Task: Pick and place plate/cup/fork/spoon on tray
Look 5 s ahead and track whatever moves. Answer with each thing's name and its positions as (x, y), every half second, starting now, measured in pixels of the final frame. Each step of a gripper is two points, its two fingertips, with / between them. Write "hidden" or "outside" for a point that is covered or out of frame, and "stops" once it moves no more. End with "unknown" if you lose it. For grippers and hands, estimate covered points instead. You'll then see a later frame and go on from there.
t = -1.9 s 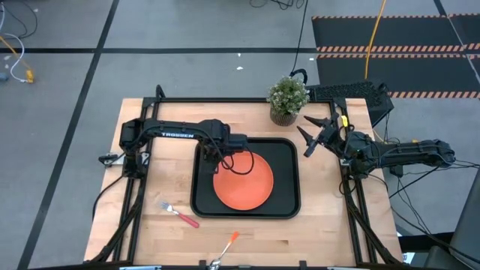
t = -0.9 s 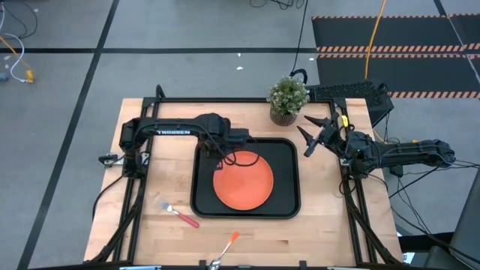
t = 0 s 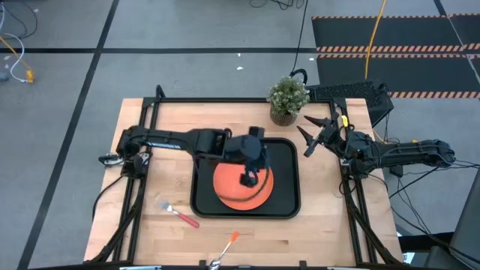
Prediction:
pink-handled fork: (180, 214) (180, 214) (180, 214) (180, 214) hidden hidden hidden (180, 214) (202, 199) (229, 180) (251, 178)
robot's left gripper: (273, 152)/(272, 157) (299, 123)/(300, 130) (284, 158)/(284, 165) (255, 175)/(257, 181) (200, 204)/(201, 205) (186, 217)/(186, 220) (175, 210)/(174, 221) (175, 216)/(174, 219) (183, 225)/(183, 226) (220, 192)/(220, 193) (250, 176)/(250, 177)
robot's right gripper: (298, 125)/(305, 117) (296, 128)/(302, 119) (295, 130)/(301, 121) (300, 122)/(307, 112) (301, 121)/(308, 111) (299, 122)/(306, 113) (298, 124)/(305, 114) (298, 124)/(304, 115) (297, 125)/(304, 115) (295, 136)/(299, 125) (309, 170)/(304, 157)

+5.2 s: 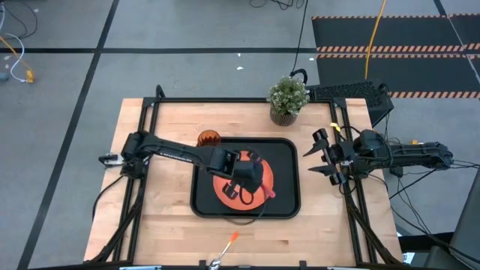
pink-handled fork: (259, 179) (271, 171) (278, 177) (283, 183) (284, 186) stops
robot's left gripper: (254, 174)/(254, 175) (269, 166)/(268, 167) (287, 173)/(286, 174) (280, 178)/(279, 179) (288, 180)/(284, 181) (289, 173)/(285, 175) (281, 176)/(279, 180) (264, 208)/(265, 213) (246, 247)/(249, 251) outside (230, 258)/(233, 261)
robot's right gripper: (309, 167)/(305, 155) (318, 158)/(314, 148) (322, 179)/(314, 170) (343, 188)/(331, 178) (342, 188)/(331, 178) (339, 189)/(328, 179) (337, 189)/(326, 180) (336, 173)/(328, 161) (328, 153)/(323, 141) (327, 165)/(320, 155) (325, 174)/(317, 166)

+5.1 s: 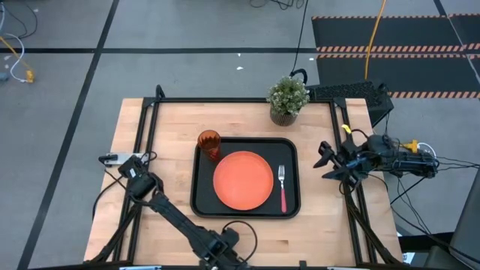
orange-handled spoon: hidden hidden hidden (229, 248) (244, 240) (260, 232) (269, 227) stops
robot's left gripper: (229, 256)/(232, 258) (222, 254)/(226, 257) (222, 247)/(225, 250) (230, 241)/(231, 241) (267, 221)/(267, 222) (281, 217)/(281, 218) (303, 208)/(302, 211) (305, 183)/(304, 186) (264, 156)/(264, 158) (218, 147)/(217, 150) (204, 161)/(203, 164)
robot's right gripper: (323, 175)/(315, 167) (323, 179)/(314, 171) (323, 179)/(314, 171) (322, 179)/(314, 171) (319, 181)/(311, 173) (325, 187)/(316, 178) (370, 190)/(357, 181) (353, 193)/(342, 183) (327, 188)/(318, 177) (283, 200)/(275, 189) (256, 205)/(250, 195)

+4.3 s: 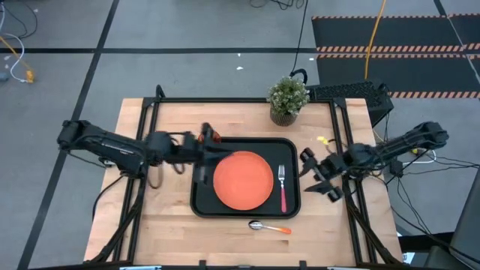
orange-handled spoon: (269, 227) (269, 227) (269, 227) (269, 227) (269, 227) (269, 227) (269, 227) (265, 236) (258, 247) stops
robot's left gripper: (231, 149)/(231, 152) (212, 157)/(212, 160) (188, 162)/(188, 165) (178, 166)/(177, 169) (178, 172)/(178, 175) (181, 169)/(180, 172) stops
robot's right gripper: (304, 190)/(296, 179) (273, 206)/(264, 194) (258, 217)/(259, 211) (262, 252)/(265, 247) (264, 239)/(267, 232) (270, 238)/(273, 230) (271, 233)/(275, 225) (274, 241)/(277, 234) (272, 244)/(275, 239) (259, 250)/(259, 245) (247, 212)/(245, 207)

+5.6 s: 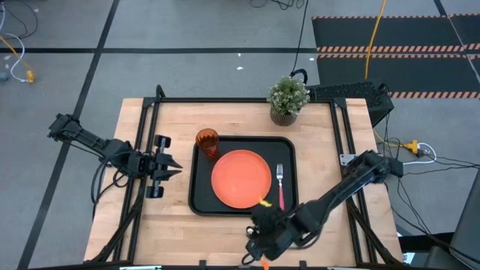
orange-handled spoon: (258, 247) (258, 247) (258, 247) (257, 246) hidden hidden hidden hidden (287, 181) stops
robot's left gripper: (181, 168)/(181, 171) (182, 168)/(181, 171) (184, 175)/(183, 178) (181, 184)/(180, 186) stops
robot's right gripper: (249, 235)/(254, 229) (252, 256)/(257, 251) (253, 242)/(259, 237) (252, 239)/(256, 234) (247, 238)/(247, 238) (290, 194)/(290, 194) (292, 181)/(292, 181) (288, 176)/(288, 176) (283, 173)/(285, 172) (280, 171)/(286, 168) (279, 177)/(285, 174)

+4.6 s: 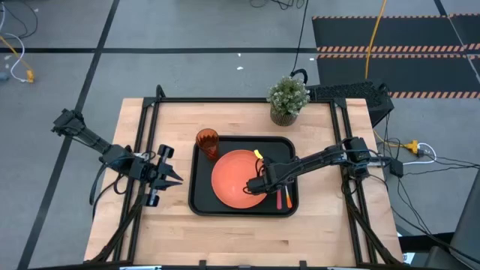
robot's right gripper: (280, 171)/(286, 168) (280, 177)/(286, 173) (279, 172)/(285, 168) (287, 166)/(293, 163) (289, 168)/(295, 165) (288, 166)/(294, 163) (287, 162)/(293, 159) (284, 163)/(290, 160) (282, 163)/(288, 160) (287, 163)/(293, 160) (286, 161)/(292, 158)

